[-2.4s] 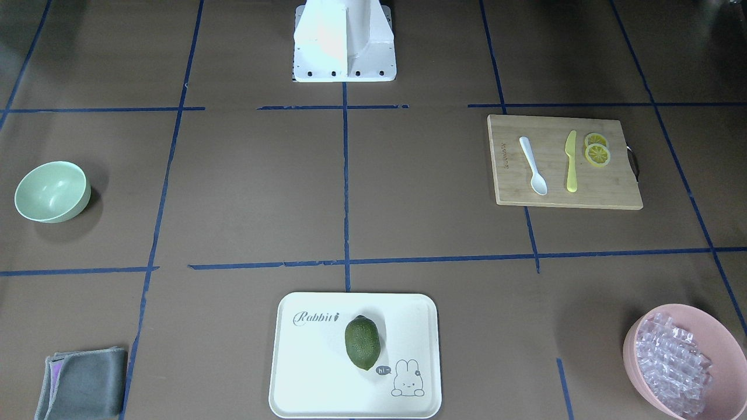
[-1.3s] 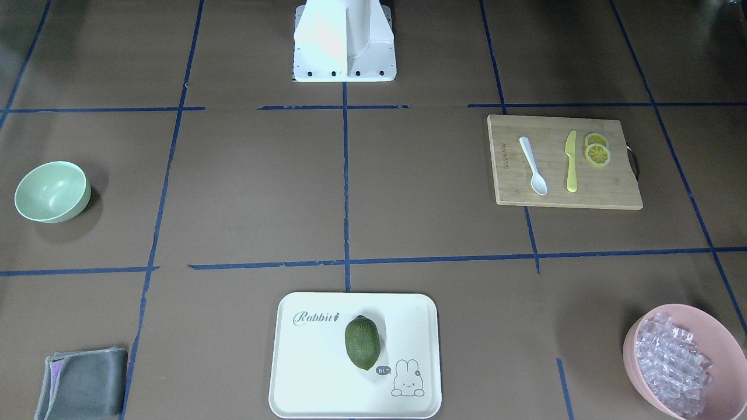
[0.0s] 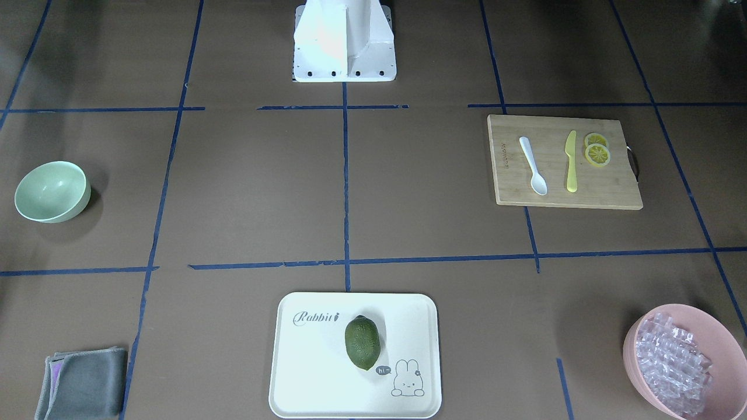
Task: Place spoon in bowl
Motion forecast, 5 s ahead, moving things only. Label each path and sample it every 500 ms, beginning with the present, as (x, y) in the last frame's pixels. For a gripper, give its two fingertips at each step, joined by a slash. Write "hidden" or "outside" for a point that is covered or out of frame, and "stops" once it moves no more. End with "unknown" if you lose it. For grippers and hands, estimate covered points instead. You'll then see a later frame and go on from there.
light green bowl: (53, 192) (53, 192) (53, 192) (53, 192) (62, 191) (122, 171) (186, 155) (272, 159) (344, 163) (345, 169) (346, 175)
robot's right gripper: outside (23, 186)/outside (37, 194)/outside (39, 194)/(6, 196) (31, 193)/(29, 193) (60, 175)/(58, 176) (166, 158)/(164, 158) (285, 145)/(283, 145) (318, 164)/(316, 164) (322, 170)/(320, 170) (326, 171)/(315, 170)

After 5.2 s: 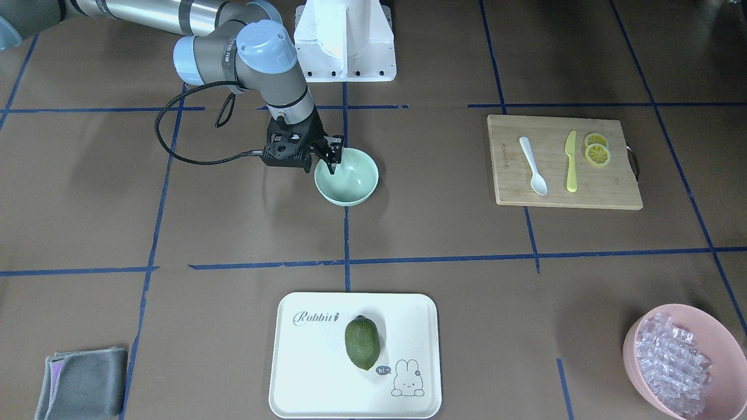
robot's left gripper: outside outside outside/(730, 114) (676, 129)/(632, 130) (600, 160)/(562, 162) (563, 170)/(527, 171) (555, 175)/(523, 176) (552, 174)/(521, 175) (548, 172)/(518, 172) (541, 173)/(525, 174) (537, 173)/(531, 173)
robot's right gripper: (330, 170)/(311, 169) (340, 166)/(302, 165) (326, 169)/(286, 167) (271, 167)/(226, 167) (189, 173)/(137, 177) (88, 179)/(31, 187) (58, 178)/outside stops

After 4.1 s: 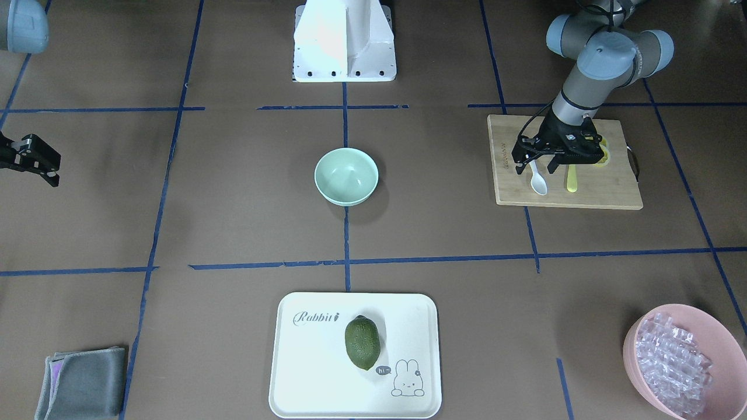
white plastic spoon: (533, 167) (534, 166) (536, 166) (497, 154) (423, 152) (368, 159) (359, 162) (350, 165) (342, 167) stops
robot's left gripper: (547, 172)/(518, 172) (540, 173)/(526, 174) (537, 172)/(531, 172) (514, 153)/(508, 154) (415, 150)/(409, 151) (366, 157)/(360, 158) (348, 154)/(341, 155) (349, 153)/(331, 155) (363, 149)/(323, 155) (386, 155)/(345, 161) (510, 173)/(466, 173)
robot's right gripper: (55, 182)/outside (55, 182)/outside (57, 181)/outside (57, 180)/outside (55, 180)/outside (54, 179)/outside (53, 179)/outside (53, 178)/outside (54, 178)/outside (46, 176)/outside outside

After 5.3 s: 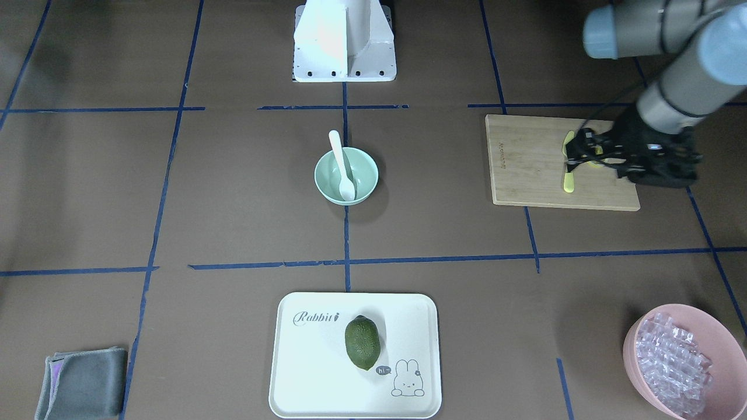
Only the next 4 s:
robot's left gripper: (609, 176)/(563, 170) (746, 166)/(698, 159) outside outside outside stops

